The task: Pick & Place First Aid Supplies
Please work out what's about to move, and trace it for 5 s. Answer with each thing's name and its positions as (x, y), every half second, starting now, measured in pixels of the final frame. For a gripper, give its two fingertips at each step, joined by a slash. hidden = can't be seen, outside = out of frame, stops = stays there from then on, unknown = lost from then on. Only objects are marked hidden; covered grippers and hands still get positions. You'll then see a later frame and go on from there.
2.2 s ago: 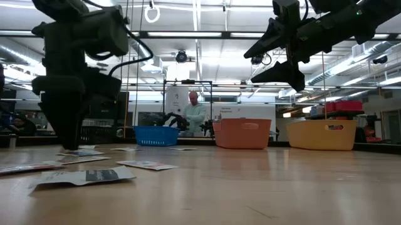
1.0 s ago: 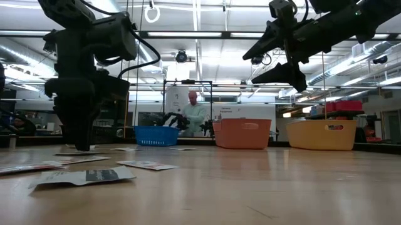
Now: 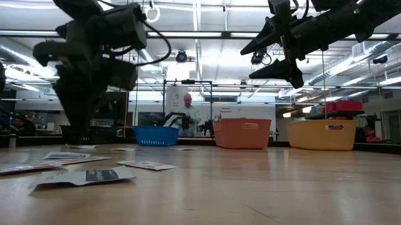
white printed packet: (68, 156) (68, 156) (68, 156) (68, 156) (68, 156) (68, 155) (68, 153) (69, 151) (72, 148) (77, 142) (77, 137)
robot's left gripper: (79, 138)/(79, 138) (64, 128)/(61, 127) (71, 129)/(55, 126) (89, 129)/(39, 125) (91, 143)/(39, 144) (93, 152)/(42, 155) (87, 162)/(36, 164) (79, 163)/(45, 164) (85, 156)/(58, 157) (91, 150)/(67, 152) (87, 145)/(62, 145)

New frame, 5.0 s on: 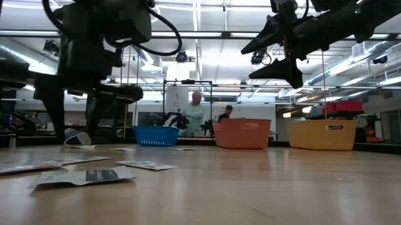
white printed packet: (77, 137) (115, 106) (138, 87) (136, 78) (122, 70) (110, 74) (102, 80) (98, 85) (97, 86) (95, 87) (97, 83)
robot's left gripper: (87, 145)/(62, 145) (122, 112)/(106, 112) (143, 89)/(136, 90) (142, 82)/(139, 83) (128, 70)/(128, 71) (110, 74)/(116, 75) (101, 81)/(108, 82) (100, 85)/(107, 87) (97, 87)/(104, 88) stops

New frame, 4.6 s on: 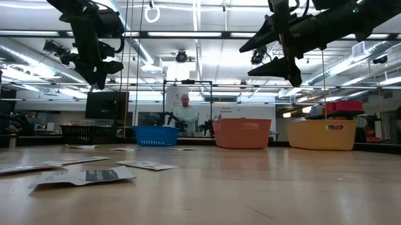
white printed packet: (95, 87) (98, 82) (100, 80) (109, 78) (117, 73) (114, 73) (101, 86) (90, 95) (89, 97) hidden hidden
robot's left gripper: (95, 88)/(102, 89) (96, 87)/(103, 88) (100, 81)/(107, 82) (113, 81)/(120, 80) (117, 78)/(124, 77) (115, 71)/(122, 71) (96, 85)/(103, 86) (86, 99)/(93, 101) (90, 97)/(96, 100) stops

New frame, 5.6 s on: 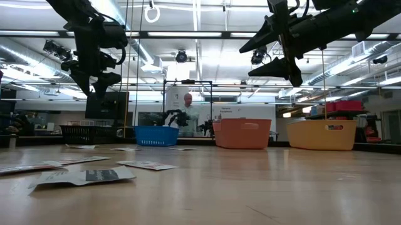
robot's left gripper: (88, 95)/(101, 100) (96, 90)/(107, 92) (117, 74)/(124, 71) (131, 70)/(133, 60) (130, 66)/(130, 55) (129, 59)/(128, 50) (127, 64)/(127, 59) (130, 85)/(126, 82) (128, 115)/(118, 111) (130, 126)/(116, 123) (147, 108)/(134, 105)
robot's right gripper: (240, 52)/(248, 73) (240, 53)/(248, 74) (240, 53)/(249, 74) (240, 55)/(248, 76) (238, 46)/(244, 67) (235, 36)/(240, 57) (225, 46)/(231, 67) (220, 45)/(226, 68) stops

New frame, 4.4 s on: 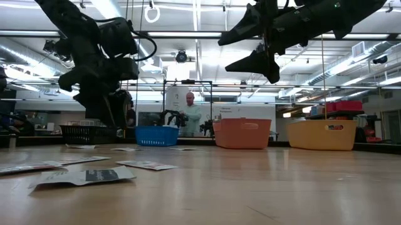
small white and blue packet: (127, 149) (127, 149) (127, 149) (127, 149) (127, 149) (127, 149) (128, 148) (128, 147) (132, 139) (139, 126) (135, 113)
robot's left gripper: (126, 129)/(113, 126) (147, 108)/(135, 104) (143, 126)/(123, 124) (143, 143)/(118, 144) (139, 149)/(115, 152) (132, 151)/(113, 151) (128, 151)/(113, 152) (127, 151)/(114, 152) (126, 145)/(117, 145) (138, 126)/(131, 125) (137, 113)/(133, 112)

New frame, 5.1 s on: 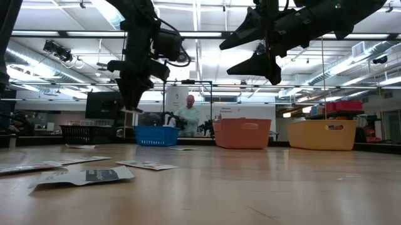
small white and blue packet: (132, 111) (124, 106) (121, 101) (125, 89) (123, 79) (110, 85) (105, 87) (104, 88) (105, 89) hidden hidden
robot's left gripper: (133, 111)/(129, 110) (116, 106)/(116, 105) (120, 103)/(123, 102) (131, 87)/(135, 87) (116, 79)/(120, 80) (106, 83)/(111, 83) (97, 86)/(102, 87) (100, 86)/(105, 87) (101, 88)/(106, 89) (97, 88)/(107, 90) (105, 85)/(115, 83)

